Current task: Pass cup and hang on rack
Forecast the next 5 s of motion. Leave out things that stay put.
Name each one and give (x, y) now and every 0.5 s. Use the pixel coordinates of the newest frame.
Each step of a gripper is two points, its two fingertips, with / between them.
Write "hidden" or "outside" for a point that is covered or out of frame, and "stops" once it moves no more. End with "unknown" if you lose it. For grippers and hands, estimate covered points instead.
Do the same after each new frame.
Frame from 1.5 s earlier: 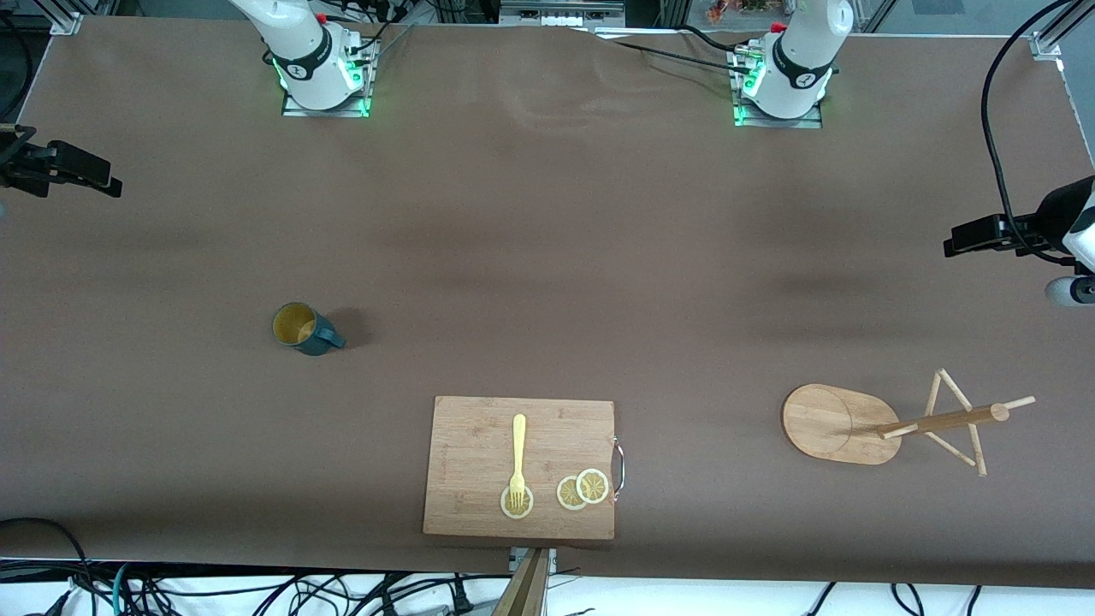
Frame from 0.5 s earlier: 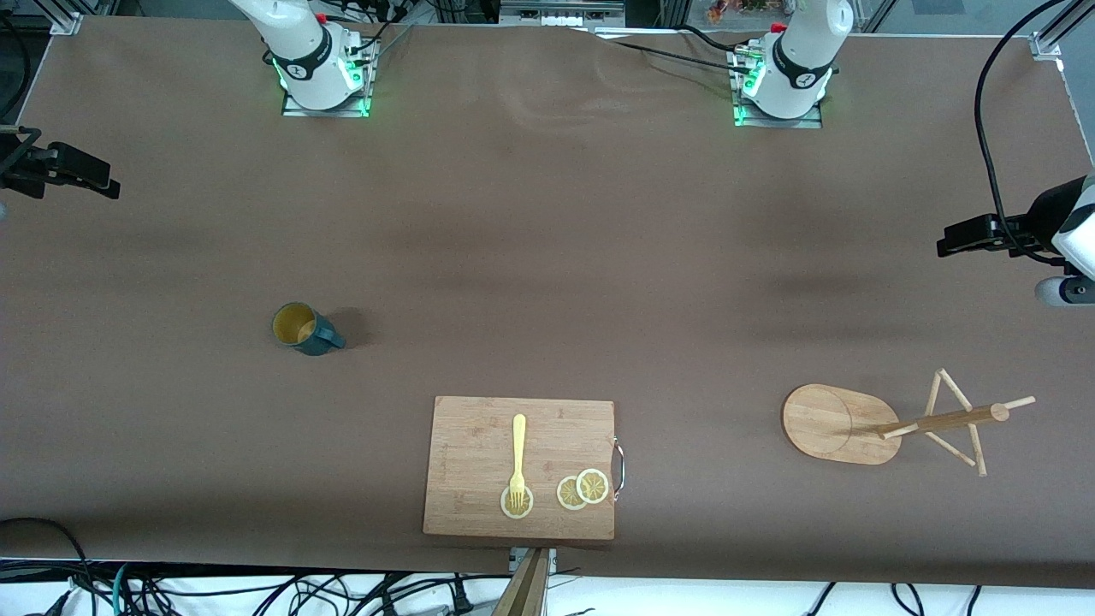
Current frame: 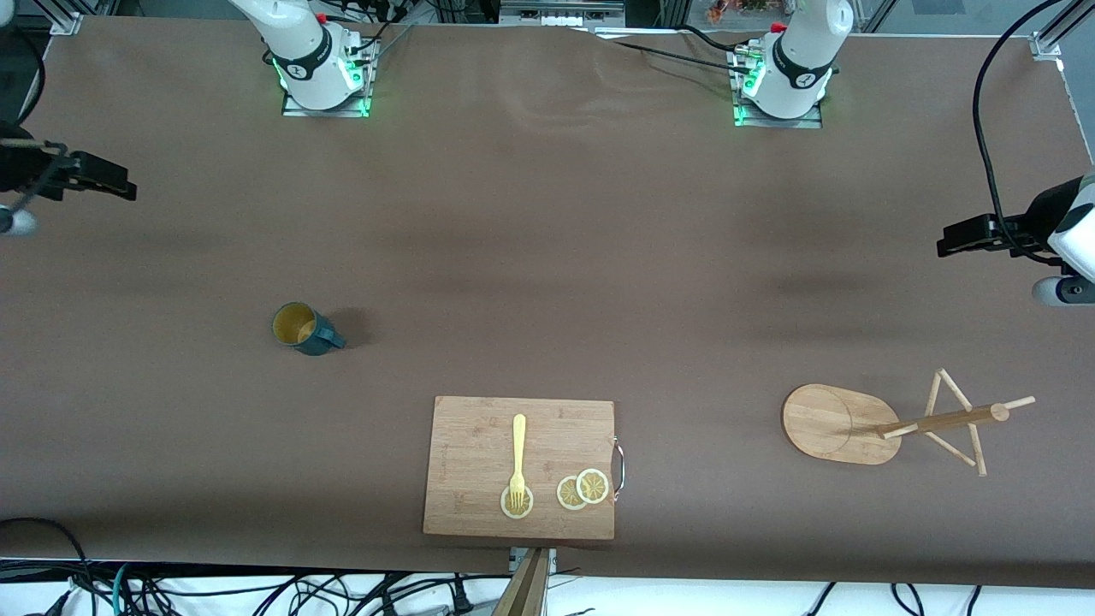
teal mug with yellow interior: (306, 329) (306, 329) (306, 329) (306, 329) (306, 329) (306, 329) (305, 328) (305, 328) (326, 331) (416, 327) (524, 330)
robot's right gripper: (65, 194)/(132, 194) (110, 225)/(172, 223) (123, 311)/(186, 307) (166, 324)/(225, 317) (205, 330)/(257, 324) (235, 321)/(281, 317) (253, 330)/(285, 327) (271, 330)/(273, 330) (290, 334)/(292, 334) (376, 333)/(378, 332) (508, 331)/(510, 331)

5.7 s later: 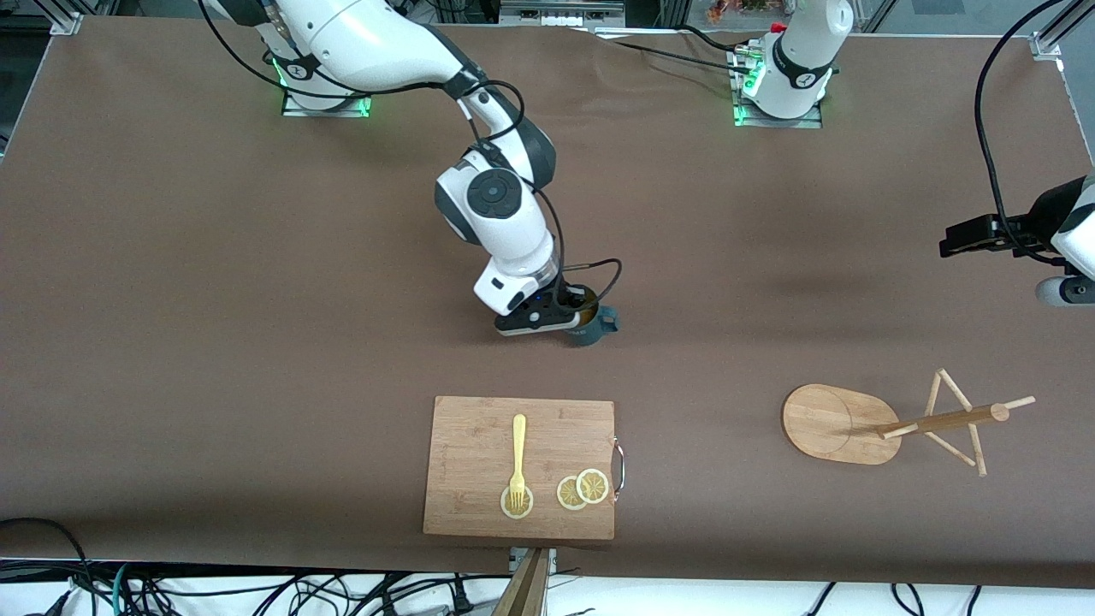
robot's left gripper: (943, 249)/(1010, 249) (944, 251)/(1010, 250) (923, 257)/(989, 259) (855, 251)/(909, 264) (749, 226)/(789, 261) (691, 236)/(720, 279) (686, 262)/(702, 311) (664, 284)/(671, 333) (646, 300)/(651, 347) (634, 306)/(640, 351) (619, 311)/(624, 356)
robot's right gripper: (558, 322)/(560, 322) (566, 329)/(568, 329) (560, 332)/(576, 329) (532, 336)/(581, 330) (444, 328)/(499, 318) (277, 352)/(338, 333) (172, 364)/(232, 346) (202, 356)/(256, 339) (112, 209)/(174, 194) (41, 199)/(114, 186) (25, 195)/(101, 191)

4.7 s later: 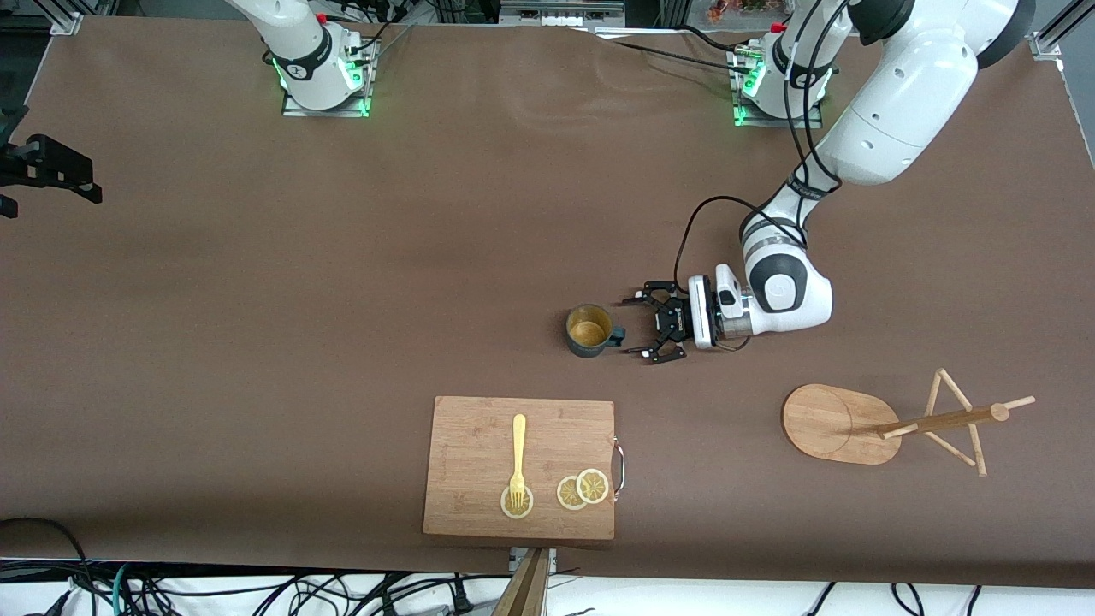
teal mug with yellow interior: (592, 330) (592, 330) (592, 330) (612, 324) (633, 318) (673, 311) (760, 305) (848, 299) (903, 311) (923, 343) (937, 370)
robot's left gripper: (623, 306)/(629, 350) (614, 311)/(620, 356) (608, 322)/(612, 349) (620, 342)/(622, 352) (635, 331)/(638, 341) (691, 280)/(694, 288) (821, 251)/(819, 255) (893, 257)/(886, 258) (914, 283)/(904, 282) (938, 319)/(927, 319) (949, 343)/(937, 343)
robot's right gripper: (19, 209)/(96, 197) (24, 185)/(98, 183) (30, 160)/(98, 160) (37, 179)/(106, 178) (44, 190)/(113, 187) (45, 204)/(114, 202) (49, 220)/(117, 219) (50, 223)/(119, 221) (49, 226)/(118, 224) (50, 227)/(119, 225) (56, 236)/(124, 234)

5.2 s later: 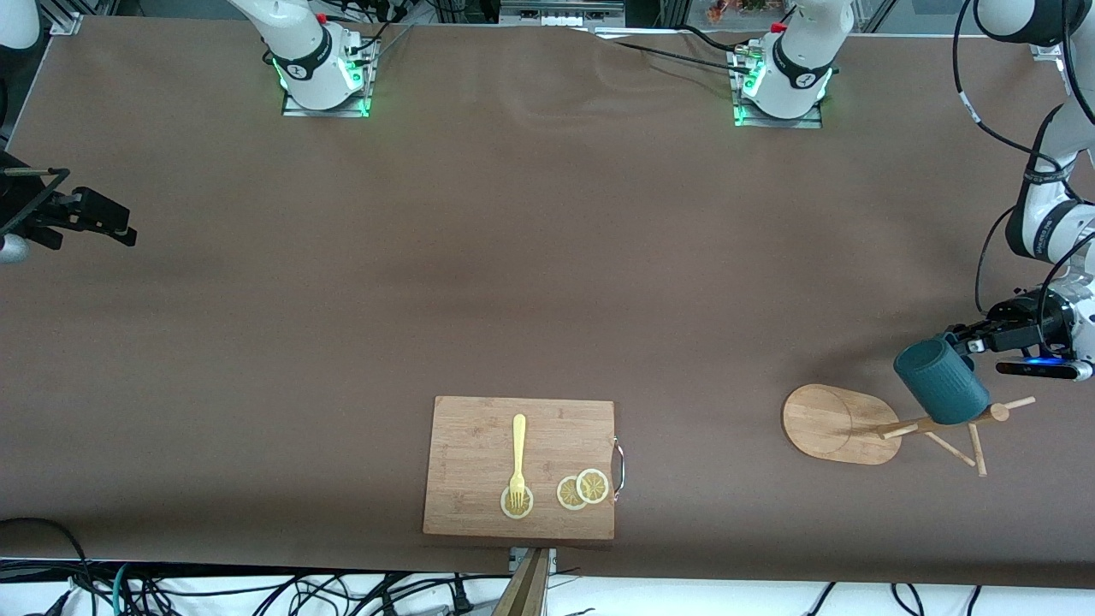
robot's left gripper: (952, 352)/(940, 351) (948, 356)/(936, 355) (955, 354)/(934, 355) (953, 331)/(912, 336) (944, 304)/(912, 311) (944, 304)/(912, 311) (934, 294)/(907, 301) (929, 290)/(905, 297) (929, 290)/(905, 297) (918, 274)/(907, 282) (916, 275)/(906, 282)

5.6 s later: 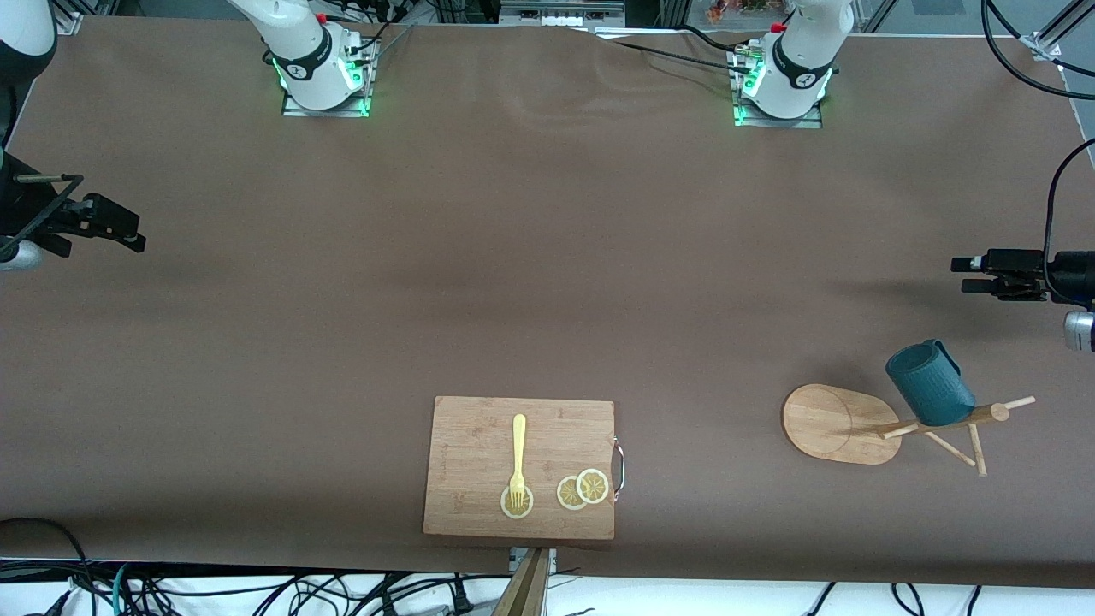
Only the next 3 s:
robot's left gripper: (952, 265)/(962, 284) (948, 269)/(961, 289) (948, 277)/(978, 305) (935, 270)/(986, 298) (929, 238)/(995, 245) (968, 207)/(1040, 209) (917, 205)/(986, 200)

